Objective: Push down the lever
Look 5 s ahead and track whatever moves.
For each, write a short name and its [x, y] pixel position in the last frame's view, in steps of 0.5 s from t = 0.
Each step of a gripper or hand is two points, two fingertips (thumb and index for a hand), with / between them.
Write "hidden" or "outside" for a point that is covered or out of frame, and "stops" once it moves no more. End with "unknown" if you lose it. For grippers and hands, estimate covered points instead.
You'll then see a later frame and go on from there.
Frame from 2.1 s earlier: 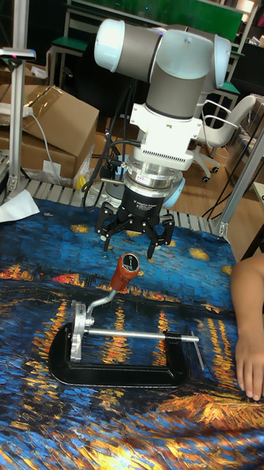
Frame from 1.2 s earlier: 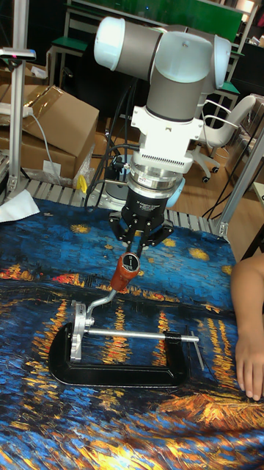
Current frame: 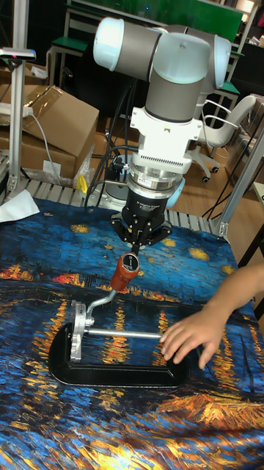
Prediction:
metal lever with red handle: [116, 286] [128, 289] [138, 292] [123, 291] [139, 293] [147, 295] [148, 296] [148, 297] [140, 296] [144, 295] [149, 294]
black C-clamp: [120, 360] [131, 362] [141, 365] [127, 365] [142, 368] [150, 370] [150, 371] [149, 373] [141, 373] [145, 372] [149, 371]
human hand: [202, 368]/[176, 362] [217, 375]/[189, 370] [223, 377]/[198, 371] [211, 376]/[186, 369] [222, 376]/[202, 375] [227, 378]/[211, 379] [229, 378]/[210, 378] [230, 379]/[209, 377] [224, 382]/[200, 375] [227, 380]/[204, 373] [230, 379]/[209, 369]

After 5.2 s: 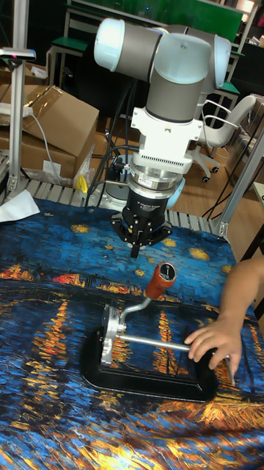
metal lever with red handle: [151, 294] [125, 293] [123, 294] [142, 298] [135, 297] [133, 295] [130, 295] [125, 294] [121, 293] [116, 291] [117, 301]
black C-clamp: [151, 370] [128, 369] [126, 370] [142, 374] [137, 372] [135, 370] [132, 371] [128, 370] [123, 367] [119, 365] [119, 365]
robot gripper: [132, 257]/[135, 258] [132, 257]/[135, 258] [132, 258]/[135, 258] [131, 258]/[135, 259] [130, 259]/[134, 260] [130, 261]/[133, 262] [129, 263]/[132, 264] [123, 268]/[127, 269] [117, 274]/[121, 275] [111, 280]/[115, 281] [111, 293]/[115, 294]
human hand: [232, 378]/[212, 368] [210, 374]/[188, 362] [209, 374]/[185, 363] [225, 378]/[200, 371] [219, 378]/[195, 370] [217, 374]/[193, 368] [214, 377]/[190, 372] [211, 376]/[186, 369] [207, 374]/[182, 366] [204, 371]/[177, 362] [204, 371]/[177, 362]

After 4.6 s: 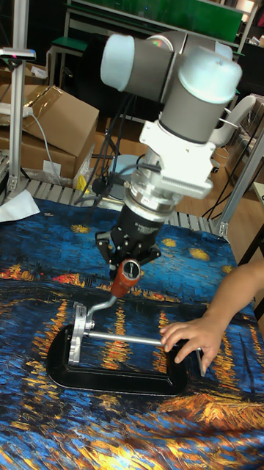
metal lever with red handle: [116, 291] [117, 304] [119, 316] [115, 336] [111, 357] [108, 368] [107, 372] [107, 372] [107, 372] [107, 373] [104, 382]
robot gripper: [111, 280]/[115, 281] [111, 296]/[115, 297] [111, 313]/[115, 314] [110, 331]/[113, 333] [108, 350]/[112, 352] [107, 360]/[111, 361] [108, 359]/[112, 361] [109, 347]/[112, 348] [106, 350]/[110, 351] [104, 353]/[107, 355] [100, 363]/[104, 364]

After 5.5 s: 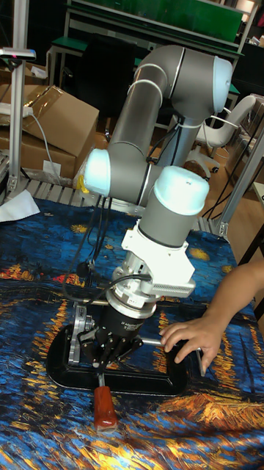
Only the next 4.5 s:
robot gripper: [97, 372]/[101, 373] [106, 345]/[109, 346] [115, 318]/[118, 319] [123, 290]/[127, 291] [130, 300]/[133, 301] [133, 306]/[136, 307] [136, 314]/[139, 315] [139, 322]/[143, 323] [143, 292]/[147, 293] [145, 277]/[148, 278]

